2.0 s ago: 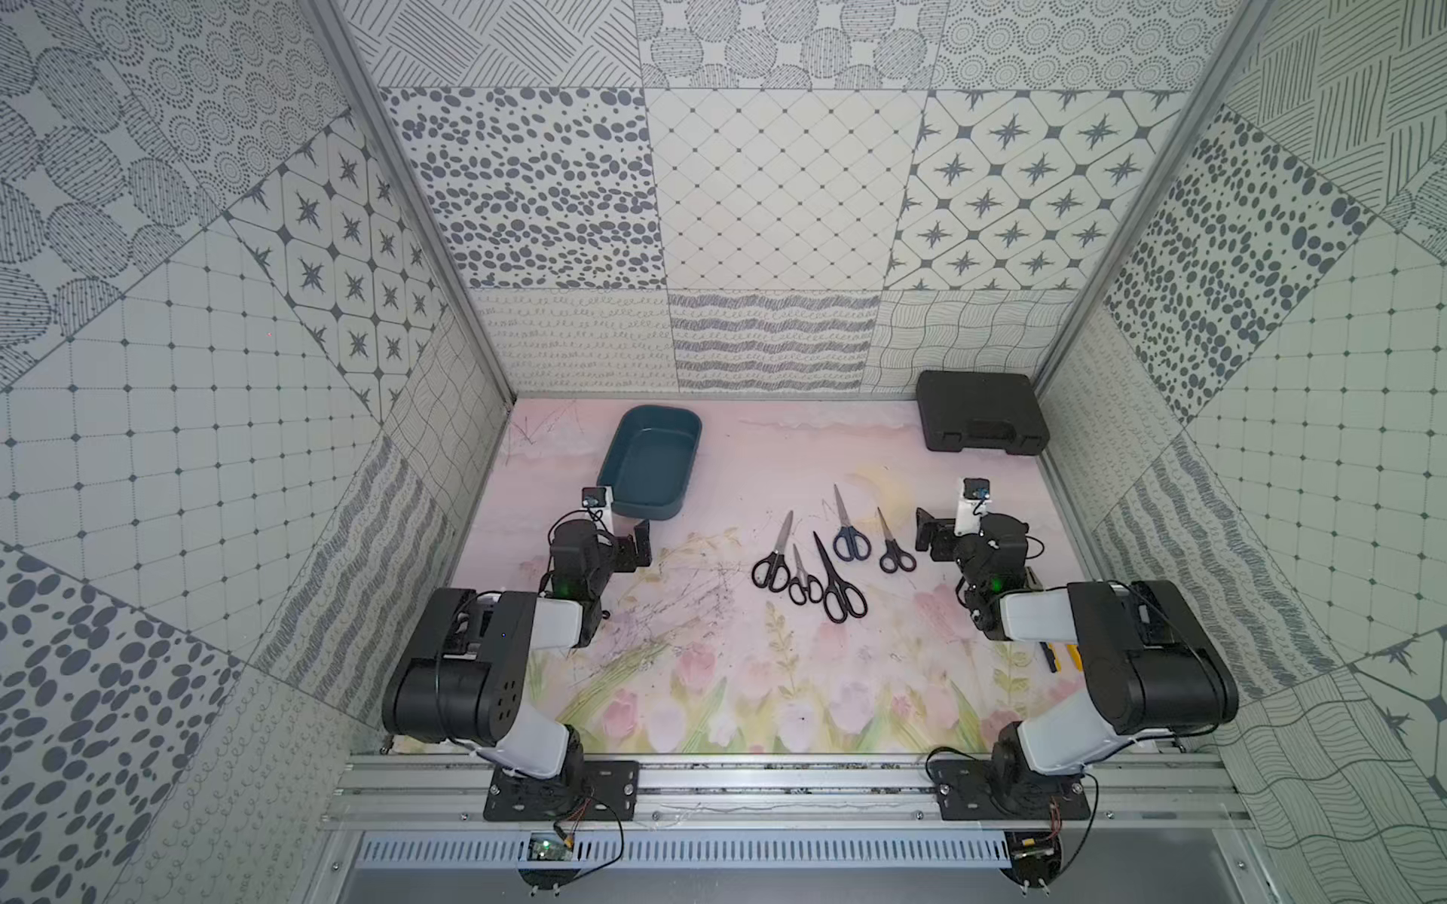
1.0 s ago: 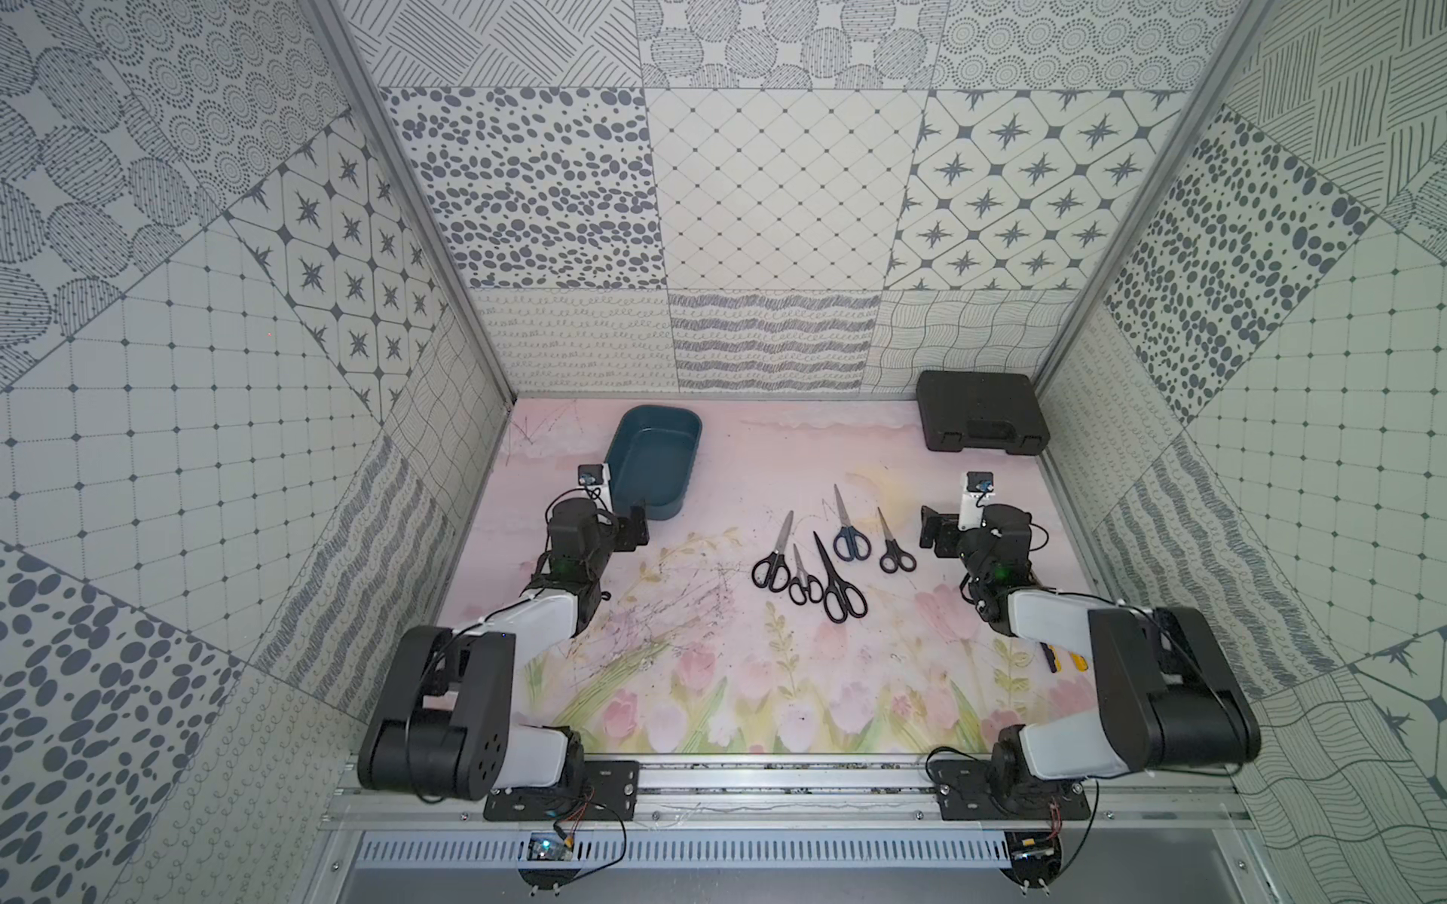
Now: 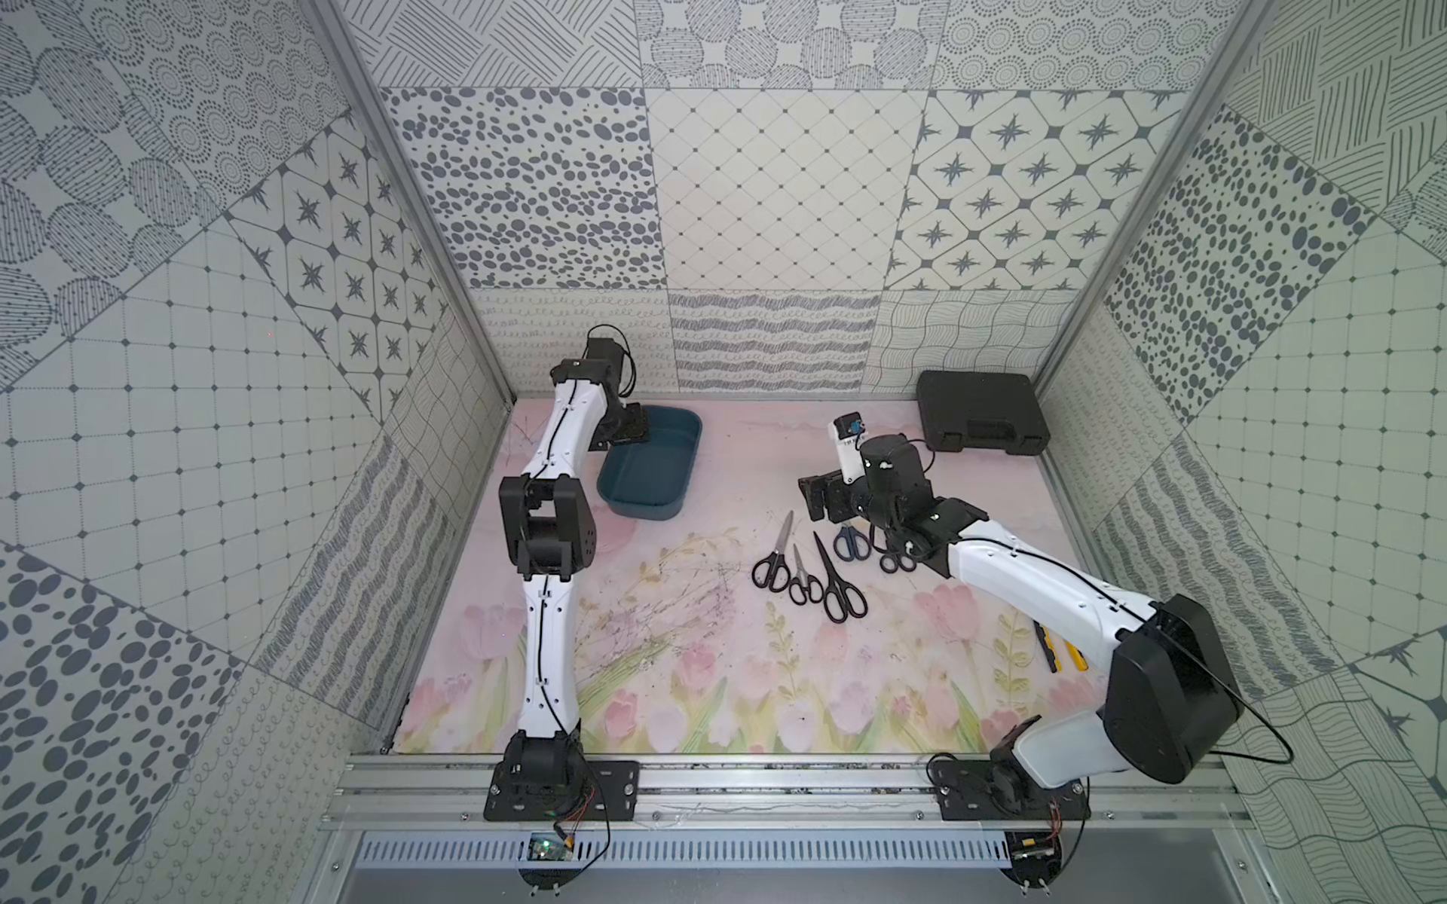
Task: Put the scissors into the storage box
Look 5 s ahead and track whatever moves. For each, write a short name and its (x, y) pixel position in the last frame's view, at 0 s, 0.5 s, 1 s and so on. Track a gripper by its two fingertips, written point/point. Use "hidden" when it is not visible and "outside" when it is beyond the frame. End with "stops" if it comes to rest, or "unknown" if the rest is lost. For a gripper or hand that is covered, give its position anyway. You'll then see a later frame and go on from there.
teal storage box: (651, 461) (656, 476) (659, 511) (679, 580) stops
robot's left gripper: (610, 448)/(646, 442) (624, 480)/(627, 480) (615, 534)/(618, 533) (635, 602)/(638, 602) (637, 591)/(648, 590) (612, 550)/(668, 543) (722, 504)/(757, 510) (776, 540)/(808, 549) (757, 566)/(785, 574) (758, 575)/(776, 581) (767, 579)/(776, 582)
robot's right gripper: (800, 482)/(849, 466) (810, 482)/(862, 466) (818, 488)/(870, 471) (813, 497)/(863, 481) (812, 497)/(862, 481) (812, 498)/(863, 482) (859, 527)/(914, 510) (846, 567)/(896, 538) (840, 583)/(885, 550) stops

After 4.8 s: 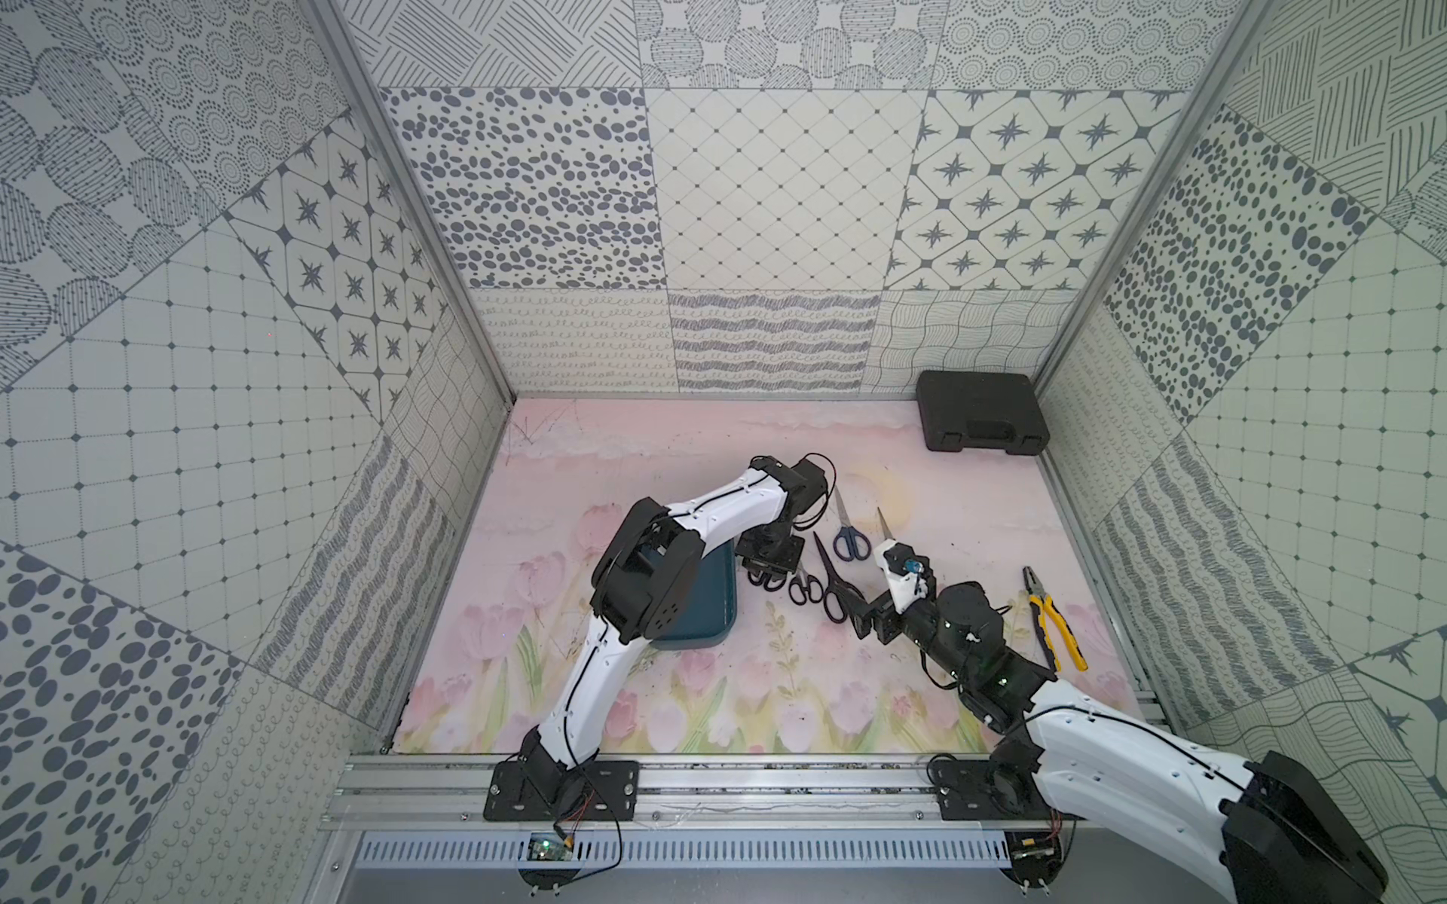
black-handled scissors with silver blades: (771, 558) (771, 558) (734, 558) (692, 583) (692, 599) stops
robot's left gripper: (761, 577)/(777, 582) (767, 579)/(776, 581) (769, 546)/(779, 548) (687, 600)/(698, 601) (684, 617)/(694, 617) (688, 569)/(718, 567) (783, 563)/(813, 564) (803, 582)/(826, 583) (805, 585)/(824, 586) (801, 579)/(821, 580) (796, 594)/(817, 595)
robot's right gripper: (836, 587)/(881, 554) (839, 583)/(885, 552) (842, 570)/(890, 543) (809, 572)/(853, 540) (809, 569)/(854, 535) (823, 563)/(872, 533) (857, 558)/(912, 544) (861, 576)/(915, 561) stops

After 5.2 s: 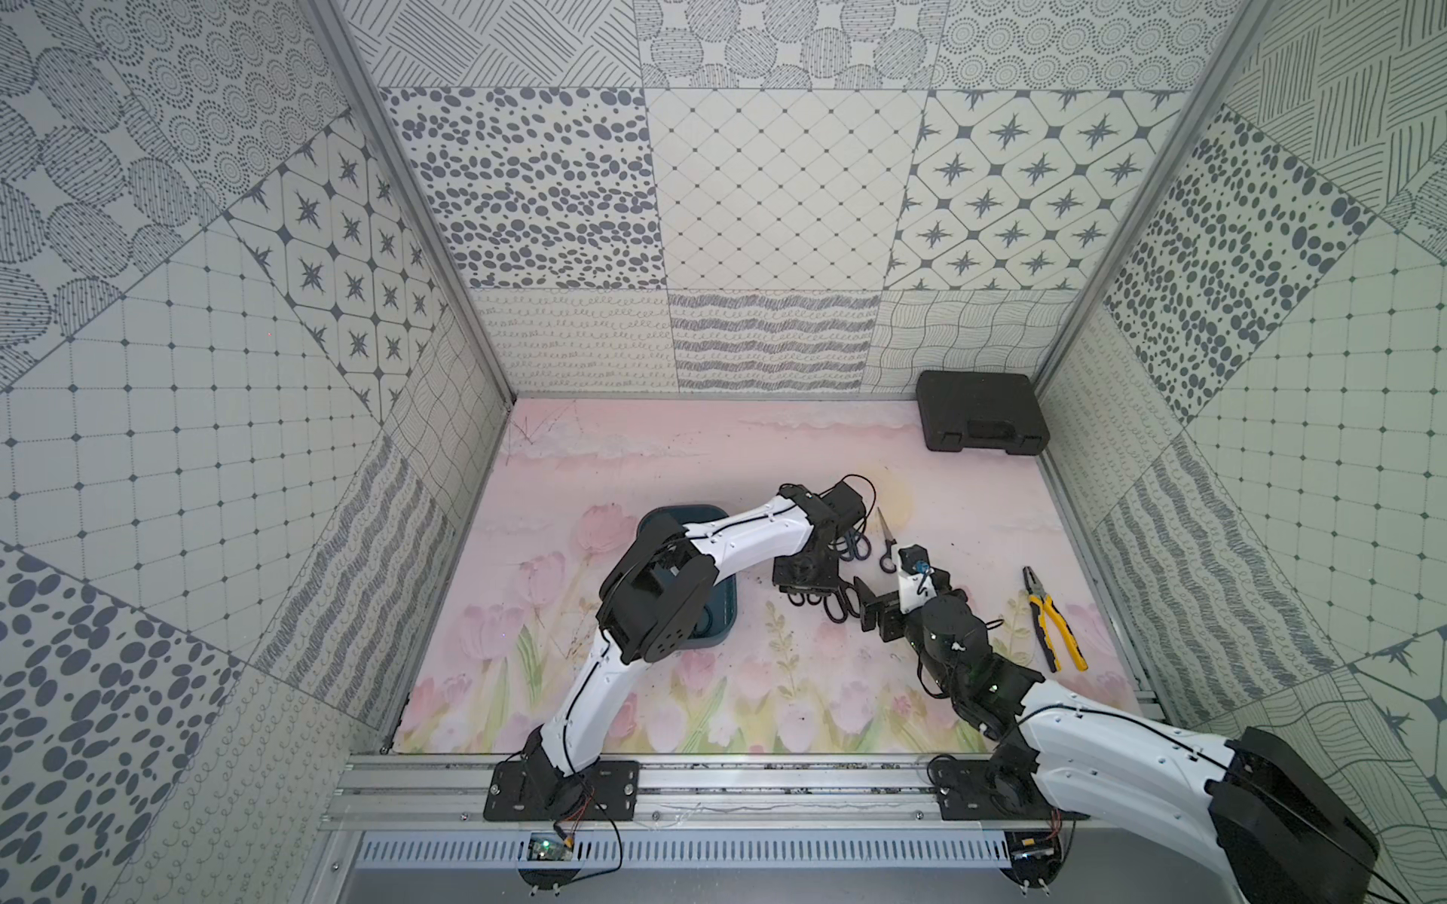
small black-handled scissors: (803, 581) (803, 579) (797, 570) (735, 538) (658, 588) stops
large all-black scissors: (837, 583) (837, 583) (837, 583) (837, 583) (837, 583) (837, 583) (837, 583) (839, 583) (841, 579) (837, 579) (781, 554)
robot's left gripper: (799, 593)/(820, 595) (801, 592)/(811, 594) (795, 587)/(805, 589) (736, 551)/(745, 551) (654, 602)/(664, 601) (655, 605)/(665, 604) (648, 579)/(682, 576) (690, 559)/(725, 562) (752, 574)/(784, 591) (762, 577)/(796, 602) (688, 552)/(726, 561)
robot's right gripper: (856, 579)/(909, 563) (855, 579)/(908, 563) (853, 580)/(906, 563) (822, 557)/(873, 537) (816, 566)/(861, 557) (826, 577)/(866, 567) (836, 586)/(864, 577) (834, 598)/(856, 591) (840, 596)/(850, 593) (835, 596)/(845, 593) (777, 565)/(786, 562)

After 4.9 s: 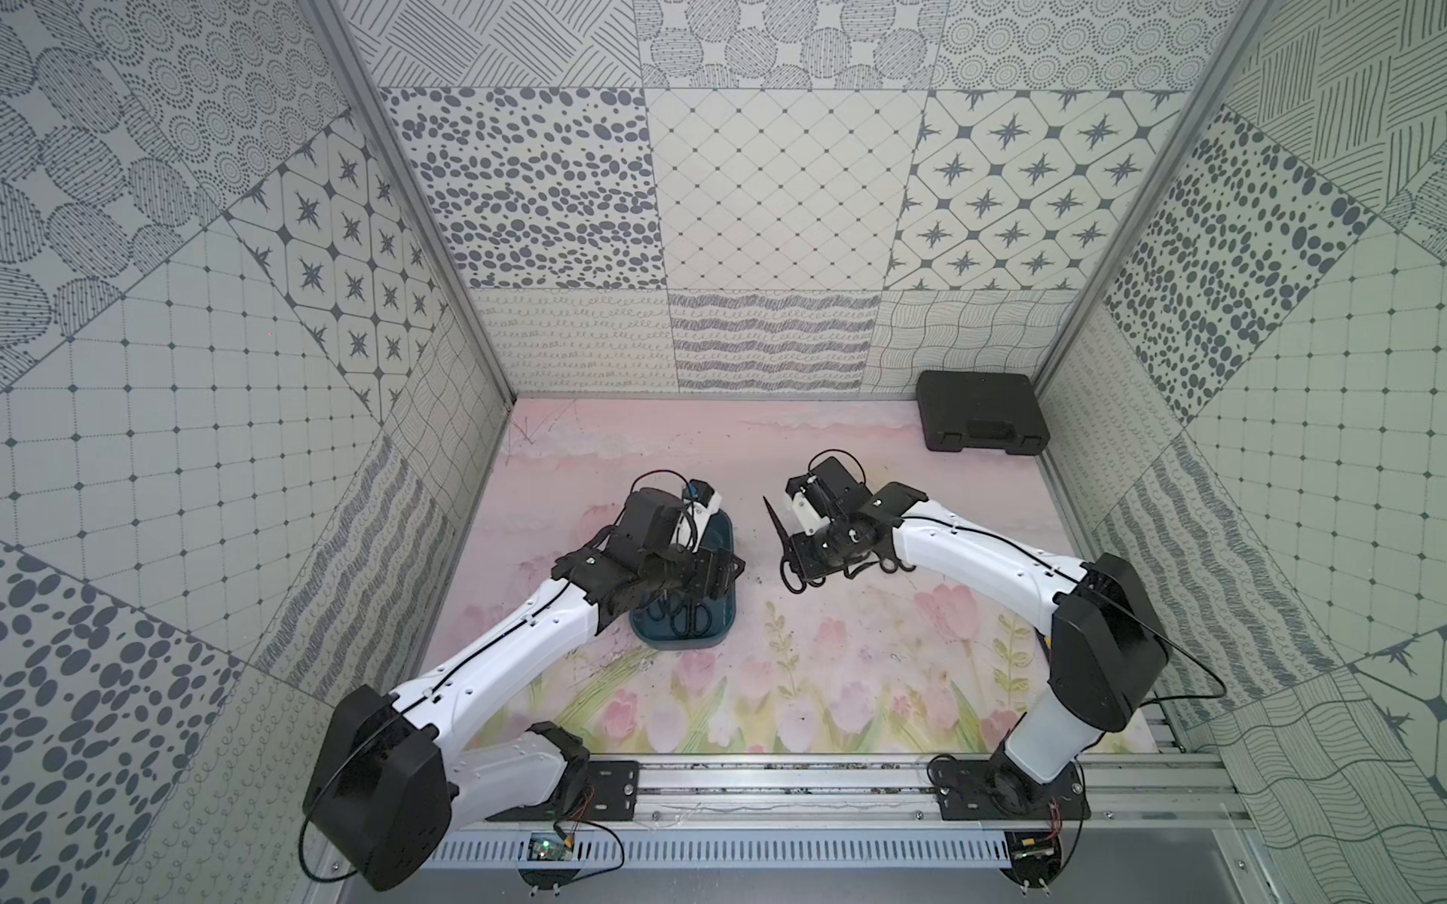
large all-black scissors: (794, 551) (703, 574) (695, 586) stops
blue-handled scissors: hidden (848, 529) (848, 529) (848, 529) (848, 529) (848, 529) (848, 529) (850, 529) (850, 527) (850, 525) (808, 526)
robot's left gripper: (705, 554)/(742, 566) (618, 577)/(664, 572) (594, 580)/(646, 570) (609, 561)/(659, 554) (813, 573)/(853, 609) (828, 583)/(866, 623) (780, 561)/(824, 590) (769, 554)/(817, 580) (754, 556)/(803, 581) (725, 542)/(776, 563) (657, 534)/(712, 537)
robot's right gripper: (791, 568)/(801, 565) (702, 586)/(712, 585) (673, 584)/(699, 584) (731, 524)/(756, 520) (840, 513)/(867, 513) (839, 535)/(862, 533) (842, 543)/(863, 541) (848, 546)/(860, 545) (851, 549)/(859, 548) (853, 538)/(862, 537) (813, 534)/(822, 533)

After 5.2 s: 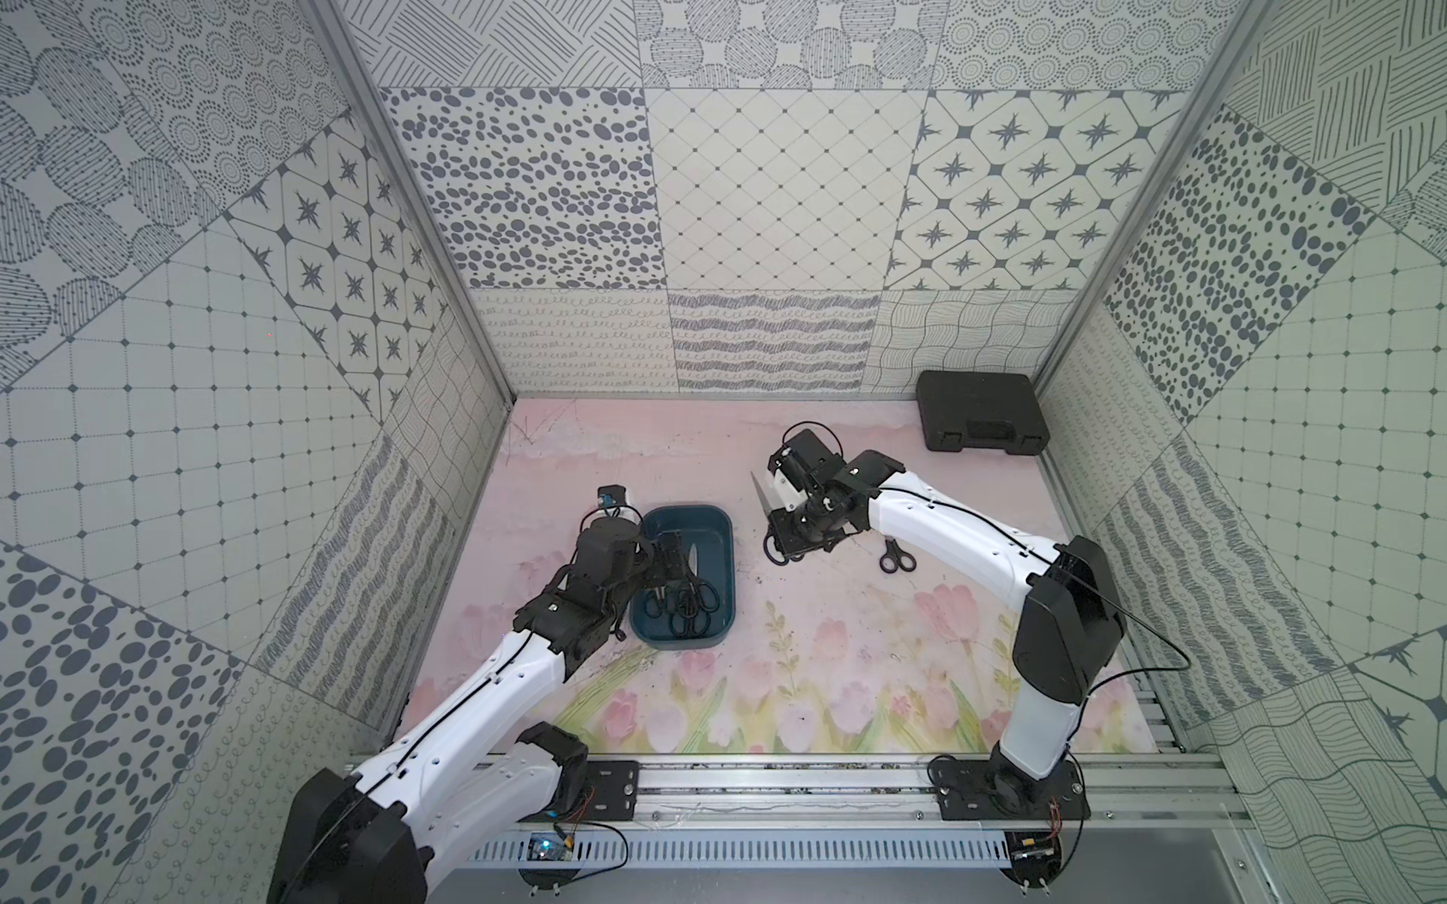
blue-handled scissors: (778, 527) (694, 567) (689, 580) (687, 583) hidden (687, 583) stops
small black-handled scissors: (893, 547) (893, 547) (893, 547) (893, 547) (893, 547) (893, 547) (893, 547) (893, 547) (890, 545) (887, 545) (864, 546)
robot's left gripper: (623, 542)/(678, 535) (579, 567)/(636, 546) (577, 574)/(634, 553) (606, 545)/(662, 531) (791, 553)/(835, 592) (811, 570)/(852, 609) (797, 564)/(841, 596) (797, 562)/(841, 593) (795, 561)/(840, 592) (788, 558)/(834, 588) (777, 544)/(825, 573)
robot's right gripper: (777, 546)/(786, 544) (692, 587)/(701, 587) (677, 587)/(697, 588) (733, 516)/(760, 514) (884, 527)/(914, 531) (896, 552)/(918, 553) (891, 560)/(913, 561) (890, 560)/(909, 561) (885, 560)/(894, 561) (885, 560)/(893, 561) (871, 565)/(880, 565)

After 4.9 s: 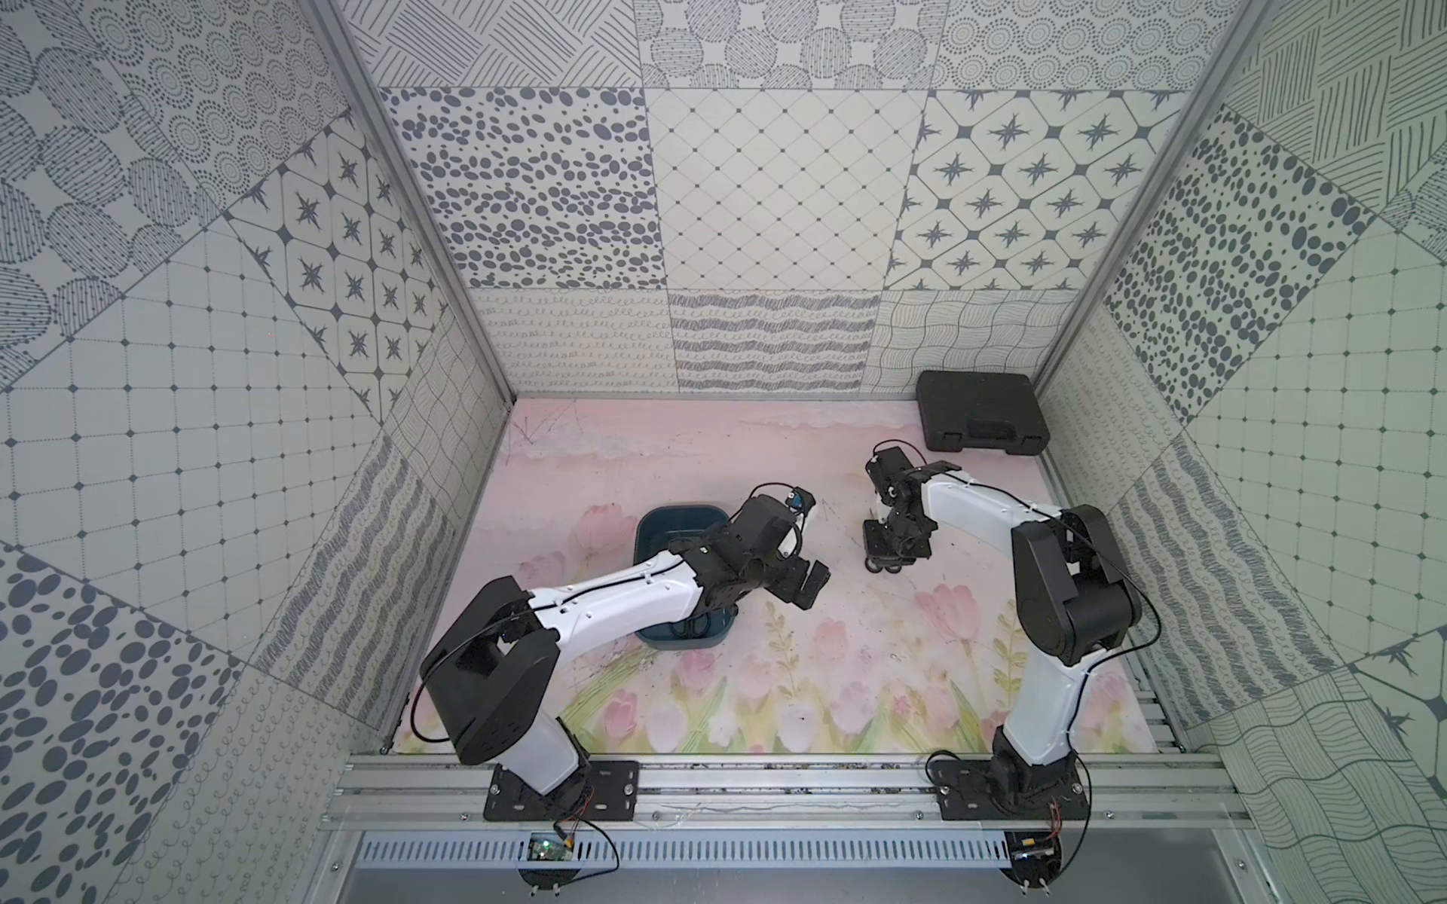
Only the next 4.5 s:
small black-handled scissors: (879, 547) (800, 544) (721, 540) (710, 559) (702, 572) (700, 577) stops
robot's left gripper: (780, 548)/(828, 577) (743, 533)/(794, 557) (616, 542)/(671, 533) (556, 583)/(607, 552) (558, 552)/(610, 526) (577, 559)/(636, 552) (569, 563)/(626, 553) (581, 539)/(636, 533) (587, 515)/(640, 512) (592, 518)/(644, 516)
robot's right gripper: (877, 564)/(886, 564) (831, 551)/(839, 551) (720, 564)/(727, 562) (683, 605)/(694, 601) (767, 508)/(801, 494) (931, 520)/(974, 520) (920, 514)/(961, 512) (925, 521)/(965, 519) (923, 500)/(975, 499) (921, 508)/(972, 507)

